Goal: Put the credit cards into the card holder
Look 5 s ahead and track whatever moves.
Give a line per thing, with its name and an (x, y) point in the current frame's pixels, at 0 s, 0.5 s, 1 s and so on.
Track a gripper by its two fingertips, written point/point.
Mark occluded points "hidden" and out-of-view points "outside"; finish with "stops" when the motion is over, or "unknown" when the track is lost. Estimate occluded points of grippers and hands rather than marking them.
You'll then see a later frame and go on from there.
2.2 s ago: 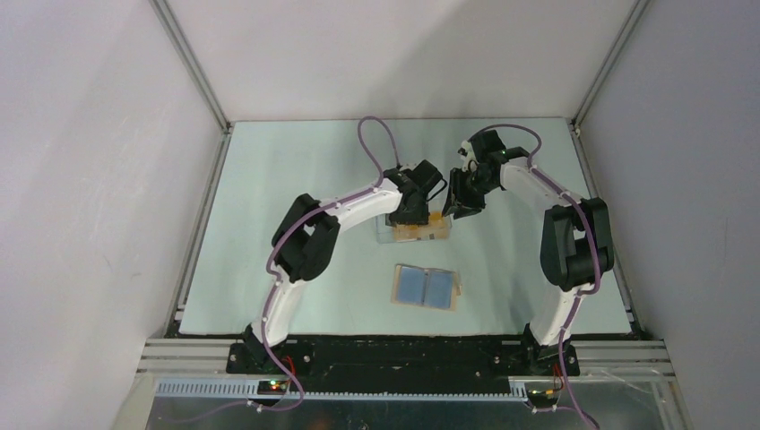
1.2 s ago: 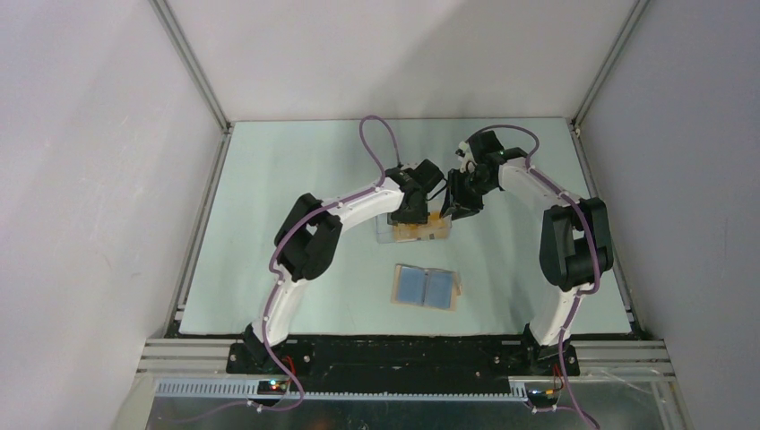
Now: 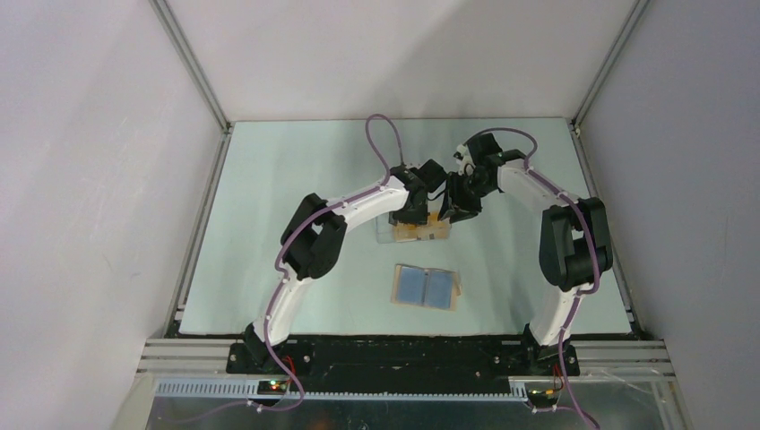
robot's left gripper: (399, 224)/(415, 225) (401, 224)/(416, 225) (405, 216)/(417, 216) (392, 228)/(409, 227) (390, 223)/(400, 221) (391, 222)/(399, 220) (376, 213)/(386, 210) (373, 222)/(380, 220) (380, 226)/(382, 225) stops
robot's right gripper: (440, 219)/(449, 221) (439, 219)/(449, 221) (440, 217)/(450, 220) (441, 214)/(452, 216) (426, 205)/(434, 206) (420, 220)/(426, 221) (411, 226)/(421, 227) (410, 229)/(422, 229) (395, 228)/(406, 229) (391, 230)/(400, 230) (399, 231)/(400, 231)

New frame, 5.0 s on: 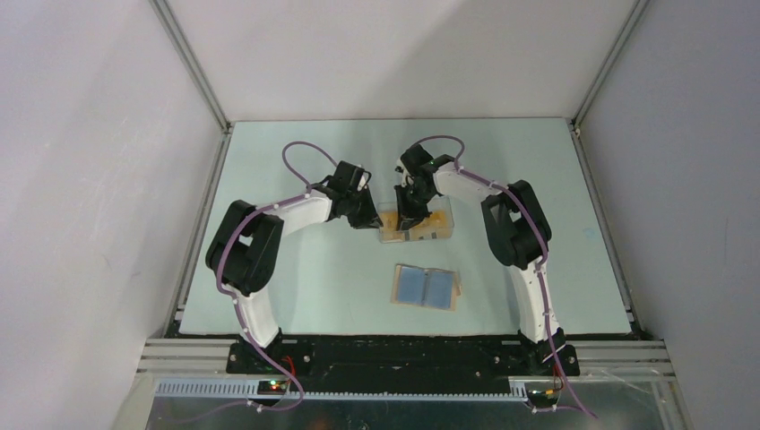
robot's right gripper: (399, 231)/(400, 231) (395, 227)/(400, 227) (395, 224)/(404, 224) (396, 226)/(401, 226) (397, 228)/(400, 228) (398, 227)/(400, 227) (398, 226)/(400, 226) (391, 224)/(393, 224) (393, 224)/(395, 224) (401, 220)/(401, 220) (411, 215)/(411, 215)

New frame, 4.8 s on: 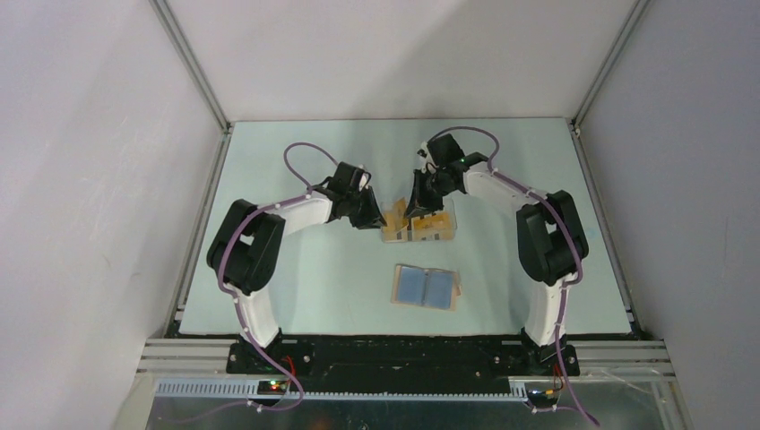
orange credit card: (398, 214) (409, 211) (409, 215) (410, 219) (410, 223) (411, 227) (410, 227) (410, 227) (411, 226) (410, 224) (410, 200)
robot's left gripper: (382, 226)/(385, 224) (373, 208)/(389, 203) (379, 208)/(395, 205) (379, 212)/(394, 208) (377, 213)/(392, 210) (385, 219)/(400, 216) (392, 226)/(405, 222) (396, 228)/(407, 225) (400, 226)/(408, 224) (410, 226)/(410, 226) (408, 211)/(408, 211)
robot's right gripper: (407, 216)/(407, 216) (414, 213)/(414, 213) (423, 214)/(423, 214) (412, 224)/(414, 223) (405, 228)/(421, 221) (420, 220)/(434, 220) (424, 233)/(425, 233) (427, 238)/(427, 238) (429, 237)/(429, 237) (429, 237)/(429, 237) (419, 212)/(441, 211)

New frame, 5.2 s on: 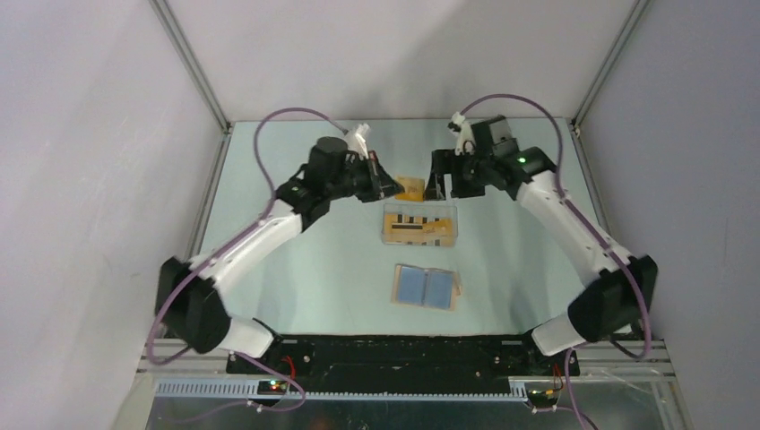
orange credit card: (410, 189) (401, 242) (398, 297) (400, 294) (400, 292) (427, 278) (441, 280) (444, 290) (444, 296) stops
robot's left gripper: (404, 190)/(404, 190) (386, 259)/(386, 259) (390, 292)/(390, 292) (392, 292)/(392, 292) (380, 269)/(395, 279) (358, 274)/(374, 267) (385, 270)/(395, 264) (401, 277)/(409, 272) (405, 278)/(412, 274) stops
robot's right gripper: (424, 197)/(450, 195) (428, 235)/(440, 225) (408, 290)/(409, 285) (401, 295)/(402, 294) (400, 291)/(400, 291) (437, 268)/(437, 268) (444, 277)/(444, 277) (447, 291)/(447, 291) (446, 294)/(446, 294) stops

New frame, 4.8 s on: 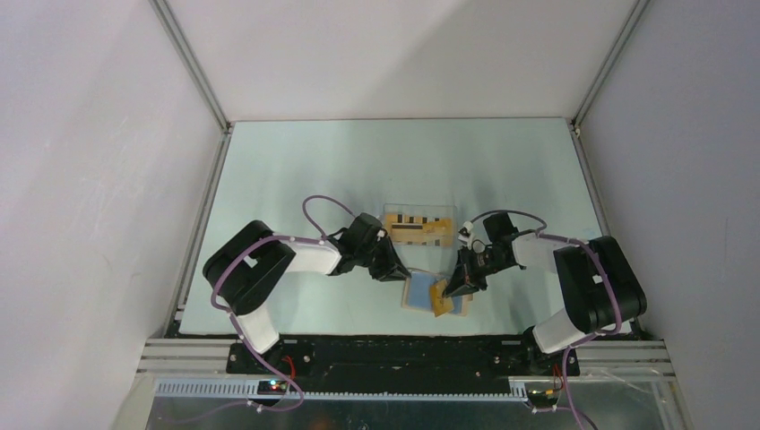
orange credit card: (441, 298) (438, 293) (438, 290) (435, 286) (433, 290) (432, 297) (430, 298) (432, 295) (434, 291) (430, 280) (427, 282)
open blue and tan card holder: (436, 293) (438, 295) (438, 294) (437, 292) (433, 294) (432, 295) (432, 295) (432, 296) (432, 294) (429, 282) (427, 280)
robot's right gripper: (443, 295)/(443, 295) (440, 290)/(440, 290) (441, 287)/(441, 287) (437, 284)/(437, 284) (435, 289)/(435, 289) (422, 287)/(437, 294) (431, 295)/(435, 297) (432, 295)/(432, 295) (436, 288)/(436, 288) (428, 277)/(428, 277) (429, 280)/(430, 280)

